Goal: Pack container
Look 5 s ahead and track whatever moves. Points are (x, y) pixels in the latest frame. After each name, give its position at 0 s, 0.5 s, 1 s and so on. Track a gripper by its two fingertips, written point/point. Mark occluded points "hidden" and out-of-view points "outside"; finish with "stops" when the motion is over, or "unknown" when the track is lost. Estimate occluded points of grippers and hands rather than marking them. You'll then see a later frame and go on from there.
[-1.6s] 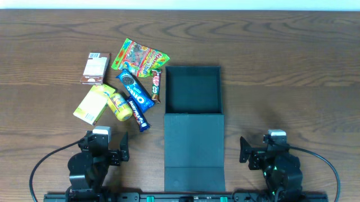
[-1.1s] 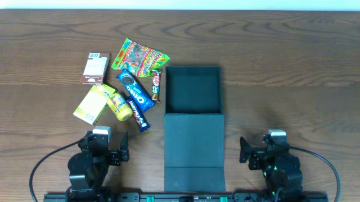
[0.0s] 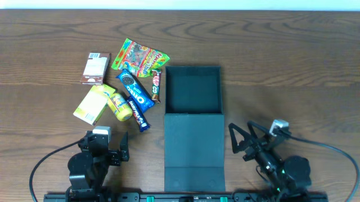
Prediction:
dark green box with hinged lid: (194, 128) (194, 128) (194, 128) (199, 127) (220, 120) (219, 112) (219, 104) (224, 98) (226, 95) stops
robot's right gripper: (231, 126)/(248, 123) (218, 97)/(240, 94) (204, 85)/(229, 83) (222, 88)/(224, 88) (253, 86)/(253, 86) (254, 88)/(254, 88) (271, 96)/(271, 96) (265, 79)/(281, 100) (263, 71)/(294, 66) (258, 100)/(279, 80) (261, 113)/(277, 92)

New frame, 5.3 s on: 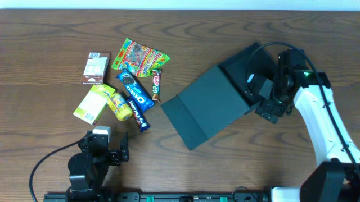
dark green box with hinged lid: (226, 95) (226, 95) (227, 92) (240, 81) (255, 71) (233, 71) (214, 75) (207, 76) (204, 74) (198, 68) (198, 67)
robot's right gripper: (262, 115)/(274, 92) (256, 113)/(268, 90) (256, 112)/(263, 99) (268, 104)/(270, 100) (253, 96)/(253, 96) (211, 86)/(211, 86) (183, 87)/(183, 87) (171, 81)/(198, 80) (227, 87)/(249, 87) (224, 83)/(224, 83) (210, 80)/(235, 81)

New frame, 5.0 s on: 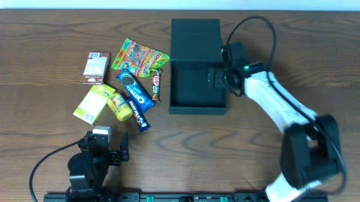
blue Oreo pack: (135, 90) (135, 90) (135, 90) (135, 90) (135, 90) (135, 90) (135, 90) (135, 90) (135, 90) (136, 89) (134, 76)
robot's left gripper: (99, 131)/(127, 134) (99, 131)/(127, 134) (119, 125)/(138, 127) (109, 100)/(134, 100) (119, 69)/(139, 65) (125, 86)/(145, 75) (124, 86)/(145, 74) (123, 90)/(144, 76) (124, 87)/(138, 78) (126, 87)/(137, 79) (124, 68)/(133, 63)
robot's right gripper: (210, 80)/(235, 81) (226, 60)/(258, 57) (220, 86)/(249, 78) (213, 74)/(241, 64) (214, 56)/(241, 46) (219, 48)/(247, 38) (219, 48)/(247, 38) (219, 48)/(247, 39) (222, 47)/(251, 39) (223, 46)/(252, 38) (235, 41)/(265, 38)

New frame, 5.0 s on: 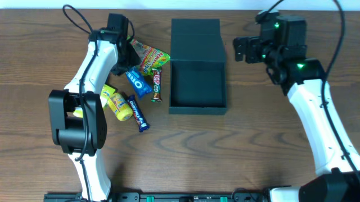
blue Oreo pack: (134, 76) (163, 58) (183, 72) (183, 84) (183, 86) (183, 86) (181, 86) (178, 86) stops
robot's left gripper: (124, 68)/(133, 63) (158, 40)/(169, 39) (182, 54)/(192, 55) (178, 67)/(193, 67) (178, 58)/(181, 58) (153, 66)/(153, 66) (162, 73)/(162, 73) (167, 76)/(167, 76) (166, 80)/(167, 80) (168, 87)/(168, 87) (166, 86)/(166, 86)
robot's right gripper: (235, 41)/(265, 38) (253, 37)/(282, 40) (256, 37)/(285, 40) (256, 38)/(285, 41) (255, 43)/(255, 43) (196, 76)/(196, 76) (193, 91)/(193, 91) (185, 92)/(185, 92) (184, 92)/(184, 92) (183, 91)/(183, 91) (183, 95)/(183, 95)

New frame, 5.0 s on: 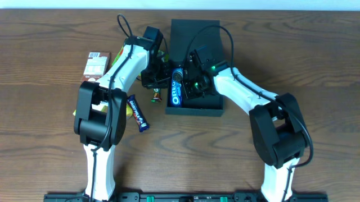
green Haribo candy bag: (140, 57) (140, 57) (142, 58) (143, 58) (143, 58) (142, 59) (142, 62) (141, 67) stops
red and green chocolate bar: (156, 85) (156, 85) (156, 85) (156, 85) (157, 85) (157, 85) (158, 87) (159, 91) stops
robot's left gripper: (166, 86)/(166, 86) (143, 71)/(144, 70) (128, 70)/(144, 53) (136, 68)/(151, 51) (137, 70)/(153, 52) (140, 72)/(147, 63) (142, 77)/(145, 74) (132, 82)/(141, 75) (119, 81)/(138, 66) (119, 80)/(135, 64) (123, 82)/(139, 65)
robot's right gripper: (183, 95)/(183, 95) (186, 73)/(186, 73) (177, 73)/(200, 68) (175, 66)/(198, 61) (175, 66)/(198, 61) (175, 68)/(198, 62) (176, 70)/(199, 65) stops

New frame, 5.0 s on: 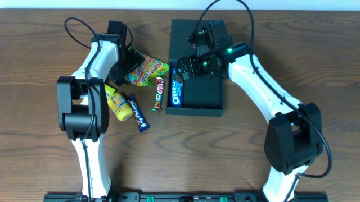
dark green box with hinged lid: (195, 68) (195, 68) (195, 68) (198, 69) (201, 71) (204, 72) (204, 72) (204, 72) (204, 72) (204, 72) (198, 71)
blue Oreo pack: (177, 88) (177, 88) (177, 88) (179, 88) (181, 89) (183, 90) (183, 90) (183, 90) (183, 90) (183, 90) (178, 90)
green Haribo candy bag: (141, 69) (142, 60) (144, 50) (162, 54) (184, 62) (202, 73) (204, 93) (205, 93) (206, 94) (207, 94) (202, 93)
robot's left gripper: (123, 82)/(139, 65) (131, 71)/(134, 69) (129, 54)/(131, 53) (159, 35)/(161, 35) (170, 43)/(172, 43) (200, 64)/(201, 64) (196, 72)/(218, 72) (154, 51)/(176, 45) (139, 49)/(161, 41) (136, 49)/(158, 42) (130, 52)/(153, 46)
robot's right gripper: (177, 71)/(199, 66) (177, 71)/(199, 66) (201, 59)/(224, 58) (229, 48)/(253, 52) (237, 49)/(260, 54) (250, 50)/(273, 57) (251, 52)/(274, 59) (221, 62)/(221, 62) (195, 83)/(195, 83) (197, 86)/(197, 86) (241, 68)/(241, 68)

